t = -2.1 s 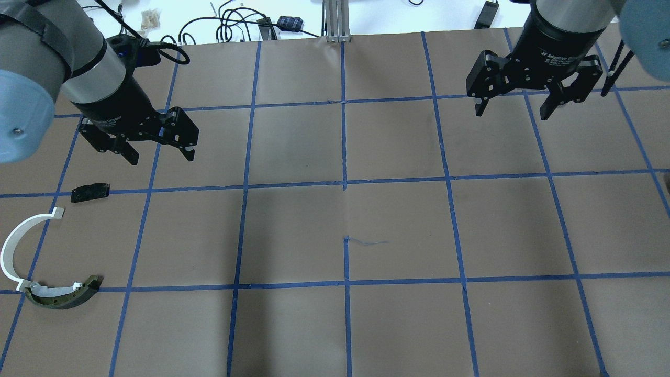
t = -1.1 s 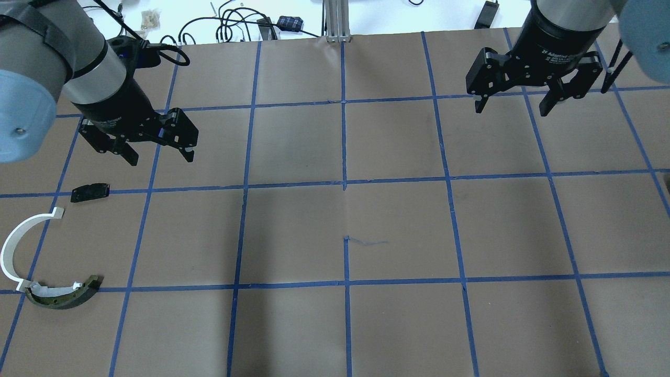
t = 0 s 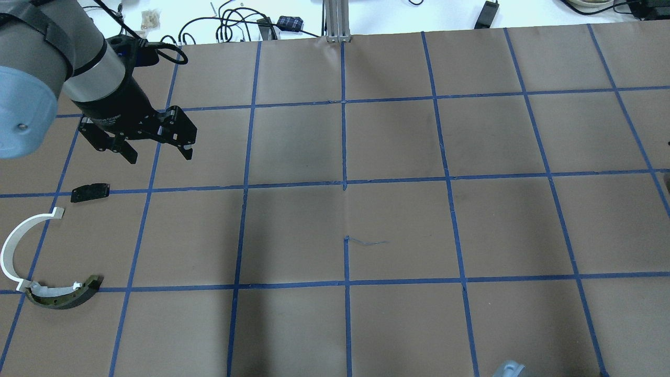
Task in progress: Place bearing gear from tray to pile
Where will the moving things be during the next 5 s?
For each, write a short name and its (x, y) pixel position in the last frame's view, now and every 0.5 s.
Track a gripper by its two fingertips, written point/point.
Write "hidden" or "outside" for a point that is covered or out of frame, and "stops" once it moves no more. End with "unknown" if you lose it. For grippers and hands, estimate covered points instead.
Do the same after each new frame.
small black bearing gear: hidden hidden hidden hidden hidden hidden hidden hidden hidden (574, 166) (455, 162)
robot's right gripper: outside outside outside outside outside outside outside outside outside (568, 165)/(583, 166) (449, 161)/(462, 162)

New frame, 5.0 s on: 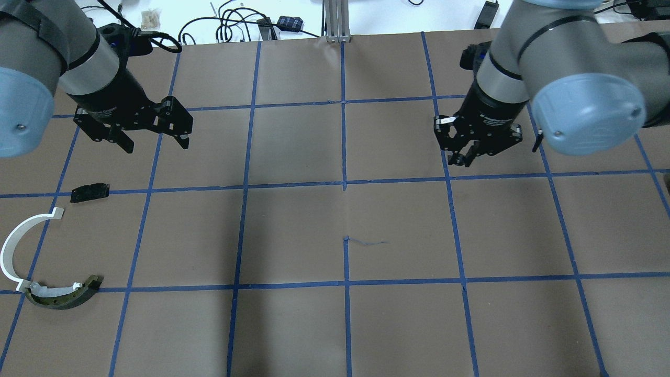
small black bearing gear: (460, 161) (397, 169) (338, 176) (336, 181) stops
robot's left gripper: (139, 148)/(189, 144) (141, 149)/(190, 145) (149, 155)/(198, 151) (158, 161)/(205, 157) (193, 158)/(235, 155) (259, 158)/(297, 161) (304, 173)/(340, 179) (317, 177)/(350, 184) (321, 179)/(348, 185) (324, 182)/(345, 187) (328, 183)/(342, 186)
robot's right gripper: (456, 161)/(470, 163) (366, 164)/(377, 164) (336, 178)/(347, 178) (332, 174)/(353, 173) (363, 143)/(405, 136) (450, 120)/(499, 114) (530, 120)/(587, 108) (578, 124)/(637, 107) (666, 153)/outside outside outside

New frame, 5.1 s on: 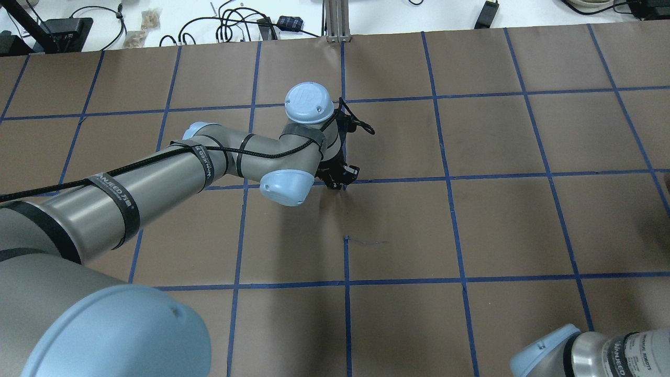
small black bearing gear: (336, 185) (322, 174) (254, 150) (156, 157) (100, 179) (59, 204) (65, 215) (69, 220) (70, 225) stops
small black bearing gear: hidden hidden hidden hidden hidden hidden hidden hidden hidden (446, 160) (388, 166)
robot's left gripper: (330, 183)/(341, 186) (323, 173)/(332, 175) (252, 148)/(261, 149) (158, 155)/(167, 156) (81, 179)/(89, 180) (59, 205)/(68, 206) (67, 216)/(76, 217) (67, 219)/(75, 220) (63, 221)/(75, 223) (52, 212)/(86, 213) (81, 184)/(117, 186)
robot's right gripper: outside outside outside outside outside outside outside outside (571, 153)/(584, 151) (457, 157)/(468, 159) (376, 159)/(386, 162)

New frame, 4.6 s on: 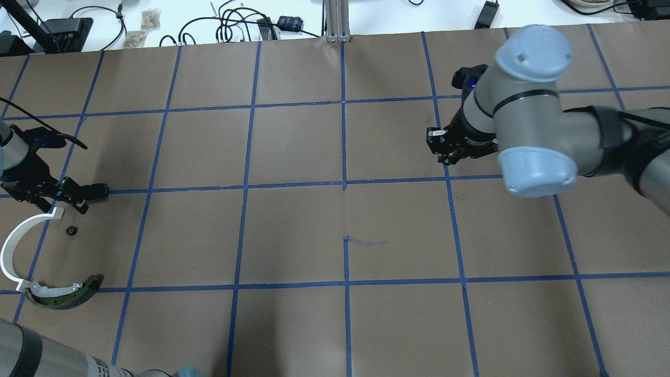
small black bearing gear: (446, 160) (381, 167) (362, 171) (369, 174) stops
robot's left gripper: (54, 209)/(88, 210) (85, 181)/(121, 184) (131, 165)/(168, 170) (195, 150)/(233, 154) (225, 151)/(263, 154) (279, 155)/(315, 154) (319, 163)/(354, 163) (341, 168)/(375, 171) (348, 172)/(381, 176) (353, 171)/(381, 174) (361, 174)/(374, 175)
robot's right gripper: (446, 158)/(457, 159) (371, 159)/(382, 161) (345, 161)/(357, 165) (353, 145)/(383, 154) (423, 135)/(467, 138) (458, 109)/(513, 108) (476, 91)/(537, 87) (469, 89)/(528, 86) (469, 98)/(528, 96) (468, 99)/(527, 97) (469, 90)/(529, 88)

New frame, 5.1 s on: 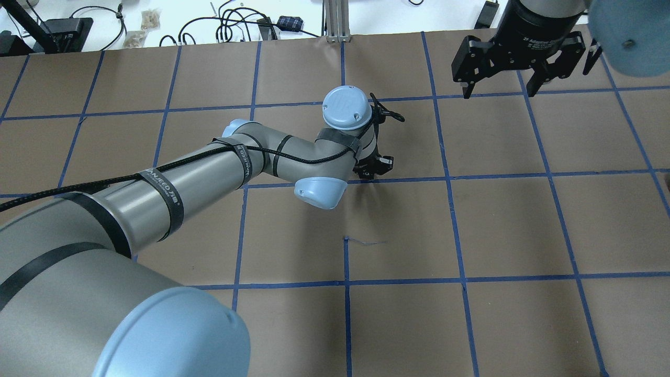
small black bearing gear: (367, 175) (315, 159) (260, 146) (171, 164) (105, 186) (83, 212) (76, 226) (76, 226) (78, 229) stops
robot's left gripper: (363, 174)/(372, 175) (349, 163)/(358, 164) (259, 145)/(268, 146) (168, 157)/(177, 159) (97, 193)/(104, 194) (74, 219)/(80, 220) (75, 226)/(82, 227) (75, 226)/(82, 227) (63, 226)/(79, 229) (47, 194)/(81, 196) (53, 144)/(97, 141)
robot's right gripper: (468, 94)/(528, 92) (466, 101)/(524, 99) (466, 101)/(524, 99) (461, 93)/(518, 92) (457, 90)/(513, 89) (457, 90)/(513, 89) (457, 90)/(513, 90) (457, 90)/(513, 90) (457, 90)/(513, 90) (456, 96)/(512, 95) (457, 99)/(512, 98)

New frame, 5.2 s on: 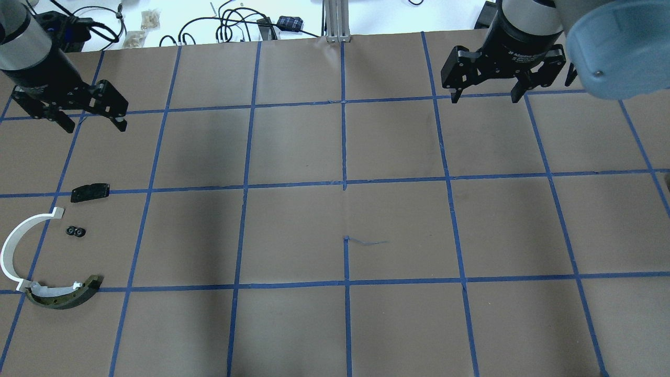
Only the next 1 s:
robot's left gripper: (79, 129)/(127, 128) (133, 130)/(184, 129) (152, 139)/(202, 135)

